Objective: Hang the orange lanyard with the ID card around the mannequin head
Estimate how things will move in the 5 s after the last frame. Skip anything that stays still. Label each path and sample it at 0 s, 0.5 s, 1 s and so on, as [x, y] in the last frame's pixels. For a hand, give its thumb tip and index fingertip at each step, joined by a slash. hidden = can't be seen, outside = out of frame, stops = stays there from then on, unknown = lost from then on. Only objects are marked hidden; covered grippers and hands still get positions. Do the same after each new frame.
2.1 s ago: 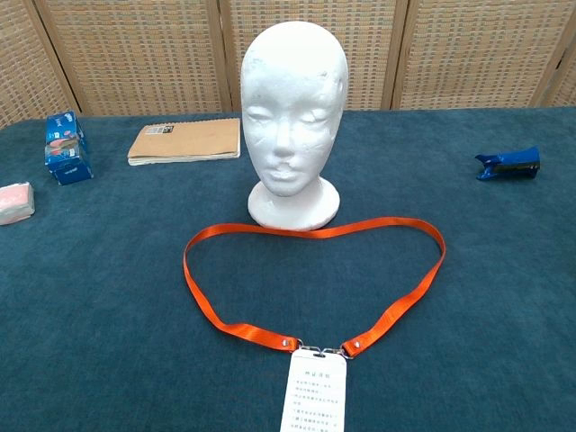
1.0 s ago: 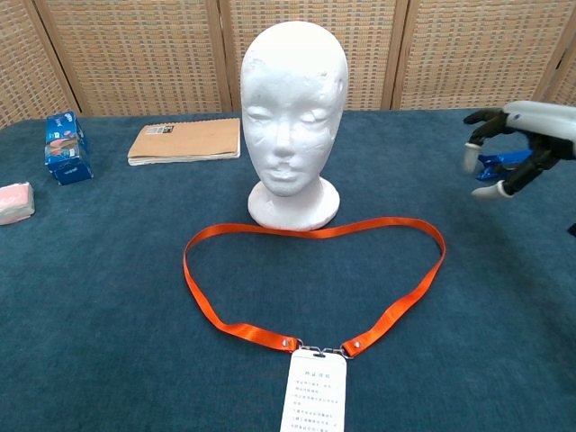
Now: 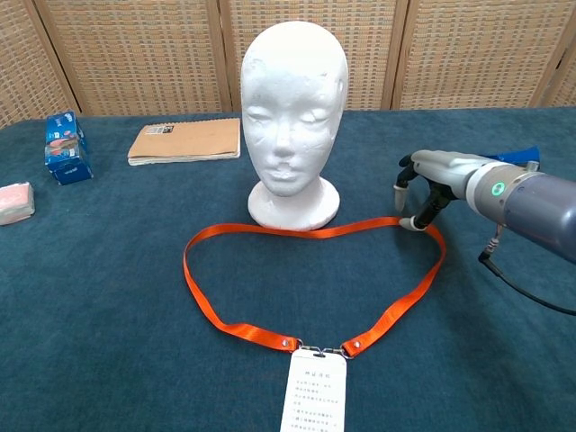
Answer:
orange lanyard with ID card: [314, 324] [316, 325] [318, 324] [320, 323] [319, 320] [318, 317] [318, 320] [316, 320] [308, 311] [286, 251] [279, 166]
left robot hand: outside outside outside outside [159, 197]/[183, 165] [216, 223]/[230, 204] [230, 234]/[236, 225] [227, 230]/[227, 225] [199, 196]/[198, 192] [163, 107]/[161, 100] [170, 25]/[166, 17]
right robot hand: [400, 221]/[399, 211] [405, 230]/[406, 220] [408, 224]/[411, 217] [410, 222]/[413, 214] [404, 217]/[407, 210] [401, 210]/[404, 203] [401, 217]/[403, 209] [403, 219]/[405, 211] [396, 199]/[398, 190] [383, 99]/[384, 93] [389, 0]/[389, 0]

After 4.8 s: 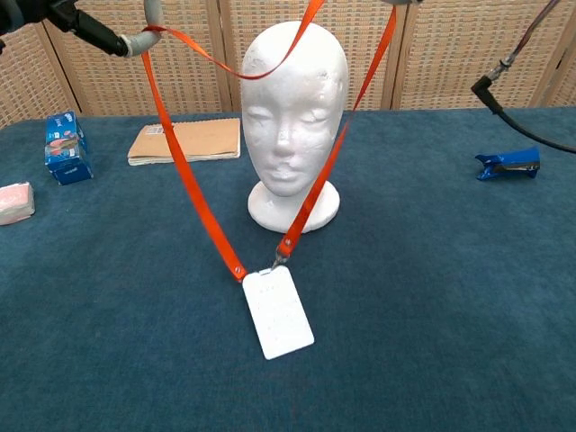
orange lanyard with ID card: [268, 185] [292, 147] [301, 150] [304, 186] [302, 221] [302, 221] [302, 221] [302, 222] [302, 232] [304, 253] [308, 263]
left robot hand: [159, 35]/[156, 26] [184, 18]/[179, 10] [202, 33]/[196, 27] [211, 45]/[201, 17] [151, 61]/[135, 0] outside outside outside outside outside outside
right robot hand: [382, 0]/[382, 0] [395, 2]/[395, 1] [391, 12]/[391, 5] [397, 21]/[395, 3] [463, 22]/[454, 0] [499, 102]/[469, 90] [443, 209]/[401, 206] [369, 256]/[336, 257] [349, 289]/[322, 296] [360, 317]/[330, 330] [418, 260]/[378, 252]

